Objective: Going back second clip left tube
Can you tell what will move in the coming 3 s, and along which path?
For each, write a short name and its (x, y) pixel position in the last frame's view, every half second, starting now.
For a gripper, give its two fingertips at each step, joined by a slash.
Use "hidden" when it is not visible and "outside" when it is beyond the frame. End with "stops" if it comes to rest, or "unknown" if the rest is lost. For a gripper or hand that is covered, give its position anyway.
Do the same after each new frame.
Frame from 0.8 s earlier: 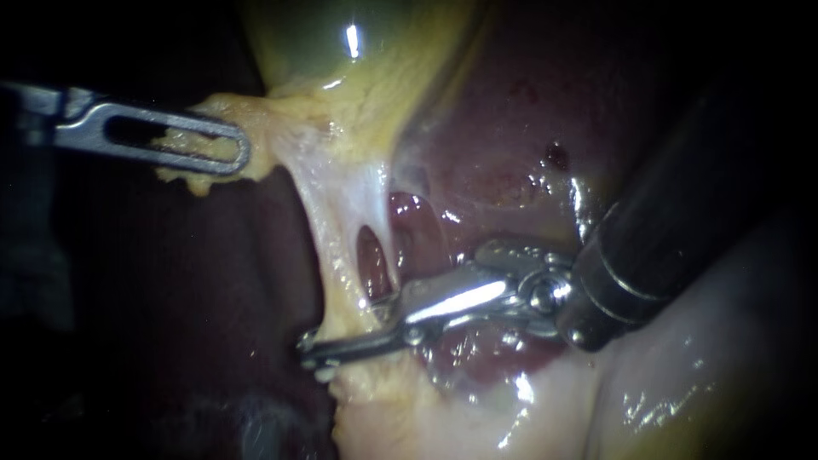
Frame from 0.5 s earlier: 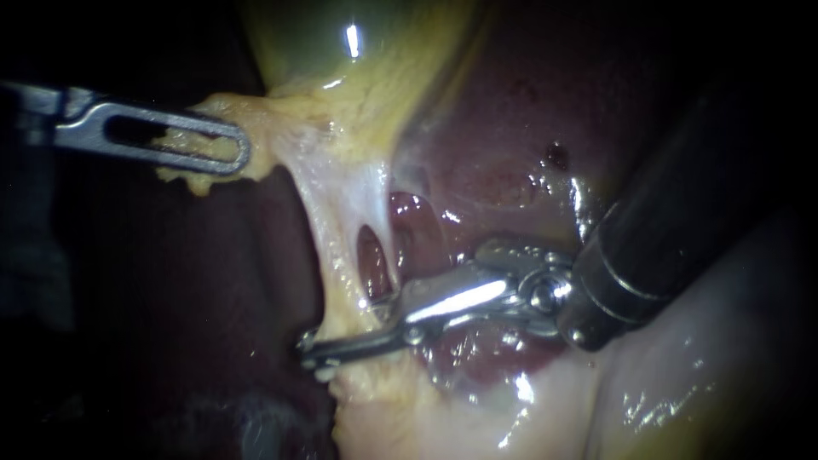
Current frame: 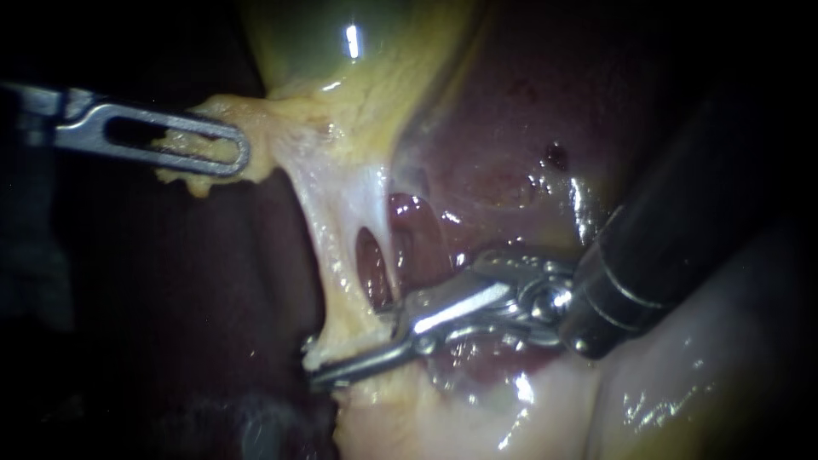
white surgical clip: (348, 345) (342, 339) (336, 333) (332, 328) (334, 327) (337, 331) (346, 340)
gallbladder with two tubes: (348, 129) (347, 129) (346, 128) (345, 128) (345, 128) (350, 131) (367, 144)
left gripper: (248, 155)/(243, 148) (247, 154)/(241, 147) (245, 153)/(240, 146) (244, 152)/(239, 145) (245, 151)/(240, 145) (256, 157)/(251, 151) (293, 178)/(288, 171)
right gripper: (308, 345)/(312, 382) (324, 319)/(328, 372) (341, 294)/(344, 361) (370, 264)/(374, 345) (444, 223)/(453, 311) (484, 213)/(494, 302) (495, 216)/(504, 304)

